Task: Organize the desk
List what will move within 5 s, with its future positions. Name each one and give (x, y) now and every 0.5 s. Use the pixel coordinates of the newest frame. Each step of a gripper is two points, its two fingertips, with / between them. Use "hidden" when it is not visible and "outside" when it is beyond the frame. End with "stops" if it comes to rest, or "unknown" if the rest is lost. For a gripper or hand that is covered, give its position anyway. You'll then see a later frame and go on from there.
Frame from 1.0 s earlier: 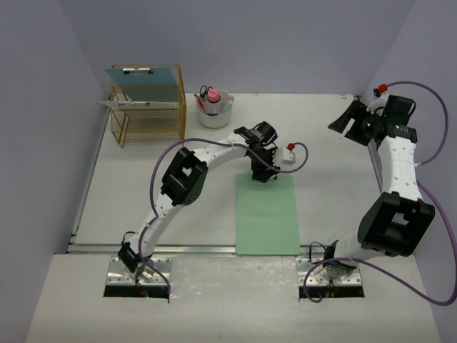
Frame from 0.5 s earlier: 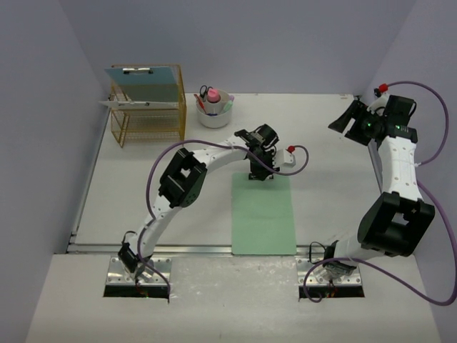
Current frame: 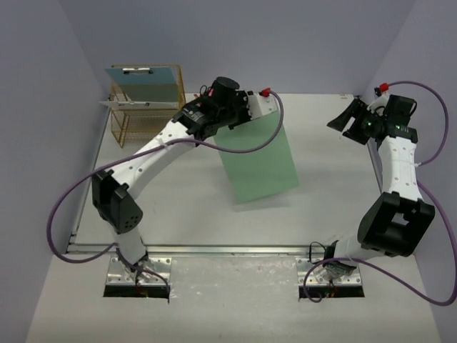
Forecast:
green clipboard: (258, 157) (208, 152) (163, 130) (143, 111) (136, 101) (134, 106) (137, 102) (140, 99) (142, 95) (145, 91) (145, 91)
blue clipboard: (148, 90) (148, 90) (148, 90) (148, 90) (148, 90) (148, 90) (148, 90) (148, 86) (148, 78) (149, 70) (149, 70)
white clipboard: (145, 108) (145, 108) (145, 108) (145, 108) (145, 108) (145, 102) (145, 94) (145, 90) (147, 85) (148, 80) (148, 80)
robot's left gripper: (243, 107)/(245, 112) (197, 108)/(199, 113) (159, 105)/(161, 109) (130, 84)/(131, 88) (127, 75)/(129, 79) (128, 80)/(129, 83) (132, 73)/(132, 77) (135, 67)/(137, 86) (143, 69)/(145, 90) (153, 91)/(155, 115) (141, 73)/(151, 99)
robot's right gripper: (329, 124)/(342, 132) (329, 122)/(342, 131) (329, 123)/(341, 132) (329, 124)/(341, 133) (328, 124)/(341, 134) (328, 126)/(340, 135) (327, 127)/(339, 136) (327, 128)/(339, 138) stops

